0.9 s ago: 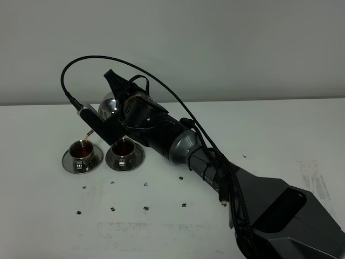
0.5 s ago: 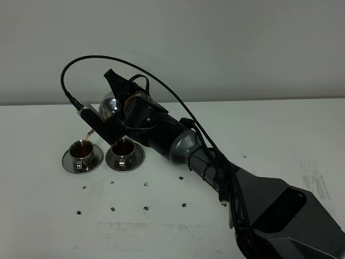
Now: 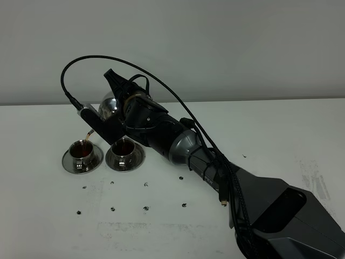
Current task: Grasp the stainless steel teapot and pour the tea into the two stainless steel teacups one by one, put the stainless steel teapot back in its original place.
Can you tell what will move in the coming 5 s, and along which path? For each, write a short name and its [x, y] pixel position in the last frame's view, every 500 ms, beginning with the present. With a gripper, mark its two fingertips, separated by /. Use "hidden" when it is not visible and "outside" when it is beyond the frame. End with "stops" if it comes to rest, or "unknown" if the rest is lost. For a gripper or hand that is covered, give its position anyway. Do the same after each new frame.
stainless steel teapot: [113, 110] [110, 115] [102, 105] [100, 112] [107, 150] [103, 174] [112, 177] [124, 154] [137, 132] [187, 121] [189, 132]
black robot gripper: [123, 108]/[120, 103] [123, 111]/[120, 106] [122, 102]/[120, 95] [125, 112]/[125, 105] [133, 157]/[135, 150] [127, 186]/[132, 181] [133, 191]/[138, 187] [146, 170]/[151, 166] [158, 149]/[163, 145] [199, 143]/[205, 140] [198, 151]/[204, 149]

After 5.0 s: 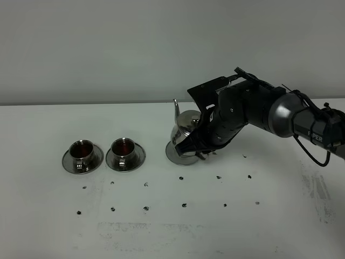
stainless steel teapot: [189, 133] [184, 138] [183, 140] stops
black robot gripper: [198, 152]/[204, 149] [193, 155]/[199, 152] [193, 156]/[199, 154] [192, 156]/[199, 153] [196, 152]/[208, 148] [225, 154]/[242, 148] [295, 197]/[310, 189] outside outside outside outside

